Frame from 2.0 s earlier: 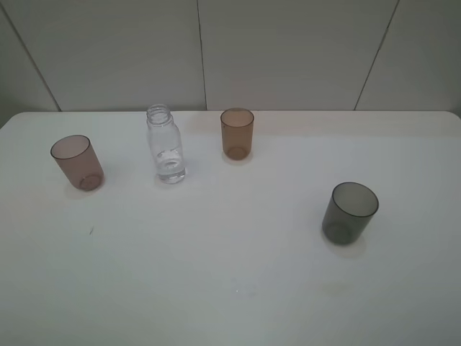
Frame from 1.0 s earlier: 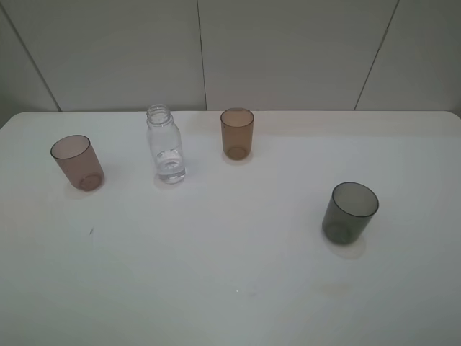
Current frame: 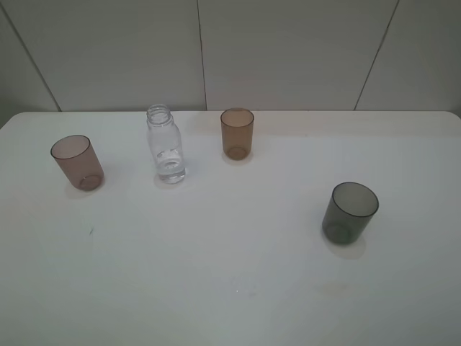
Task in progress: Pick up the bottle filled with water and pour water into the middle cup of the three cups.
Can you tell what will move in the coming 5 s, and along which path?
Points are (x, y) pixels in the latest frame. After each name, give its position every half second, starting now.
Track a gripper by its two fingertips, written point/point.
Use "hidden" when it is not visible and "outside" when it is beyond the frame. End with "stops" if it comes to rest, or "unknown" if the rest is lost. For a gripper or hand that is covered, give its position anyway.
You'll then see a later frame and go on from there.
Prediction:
black robot gripper: outside outside (67, 136)/(10, 119) (125, 141)/(66, 123) (160, 155)/(102, 135) (161, 156)/(105, 137) (157, 154)/(103, 136) (165, 159)/(115, 147) (171, 160)/(123, 152) (177, 158)/(130, 151) (185, 155)/(137, 149)

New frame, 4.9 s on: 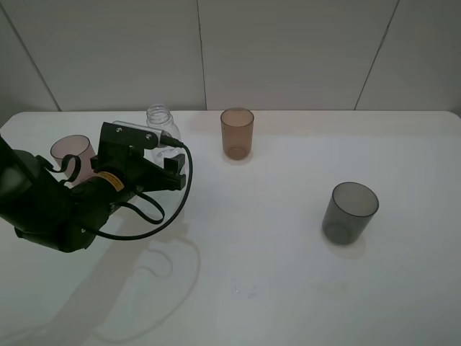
clear plastic bottle: (166, 146) (168, 144) (167, 144) (166, 144) (167, 144) (169, 144) (170, 138) (173, 117) (177, 107) (180, 100) (179, 96)
black robot gripper: (182, 156)/(135, 149) (190, 153)/(141, 147) (191, 150)/(142, 145) (193, 148)/(145, 144) (192, 147)/(151, 143) (186, 146)/(156, 143) (187, 140)/(157, 138) (191, 122)/(161, 116) (191, 116)/(164, 106) (187, 106)/(165, 96) (183, 103)/(165, 93)

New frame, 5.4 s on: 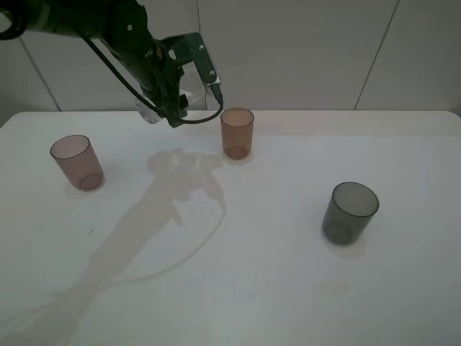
clear plastic bottle: (178, 94) (181, 109) (180, 105) (181, 102) (183, 98) (184, 93) (186, 89) (187, 88) (188, 87) (188, 84) (189, 82)
black robot gripper: (180, 103)/(165, 92) (182, 118)/(169, 105) (180, 114)/(170, 101) (181, 112)/(172, 98) (182, 108)/(174, 93) (183, 104)/(176, 89) (184, 100)/(178, 85) (185, 99)/(179, 83) (185, 97)/(180, 82) (185, 95)/(180, 79) (185, 93)/(181, 77)

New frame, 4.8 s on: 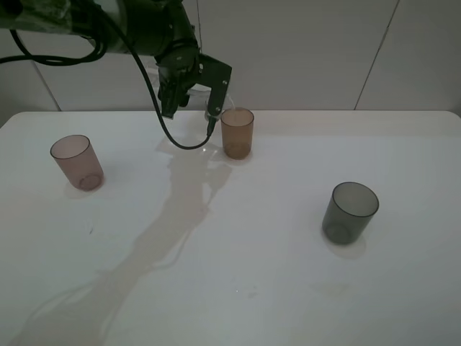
clear plastic bottle: (189, 83) (189, 81) (189, 80) (189, 78) (190, 76) (191, 74) (192, 72) (195, 69) (199, 66) (203, 64) (204, 66)
black robot gripper: (185, 94)/(181, 78) (185, 92)/(181, 76) (184, 91)/(181, 75) (184, 89)/(182, 72) (184, 87)/(183, 71) (186, 85)/(185, 69) (185, 82)/(186, 65) (188, 79)/(190, 62) (191, 76)/(194, 59) (195, 74)/(199, 57) (196, 75)/(200, 58)

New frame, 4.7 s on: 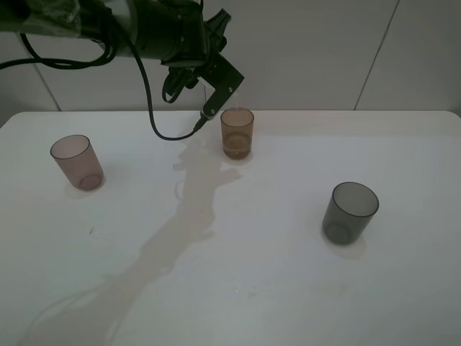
clear plastic bottle: (205, 63) (203, 68) (207, 71) (206, 67) (191, 60) (171, 105) (166, 128) (166, 144) (166, 153) (163, 156) (159, 159)
black robot gripper: (197, 74)/(201, 56) (195, 77)/(199, 59) (198, 80)/(203, 63) (203, 77)/(199, 62) (203, 70)/(175, 60) (187, 111)/(156, 102) (182, 134)/(151, 126) (183, 151)/(152, 143) (188, 155)/(148, 145) (183, 141)/(133, 130) (150, 96)/(95, 86)

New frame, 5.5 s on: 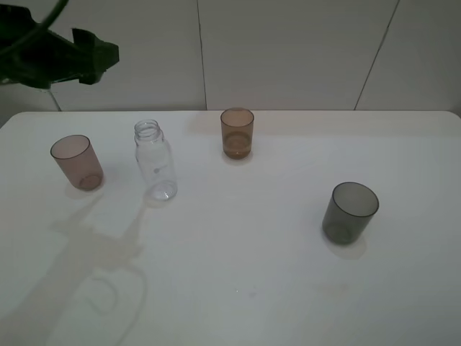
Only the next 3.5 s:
black robot gripper: (118, 53)/(58, 45) (41, 30)/(0, 18) outside outside outside outside outside outside

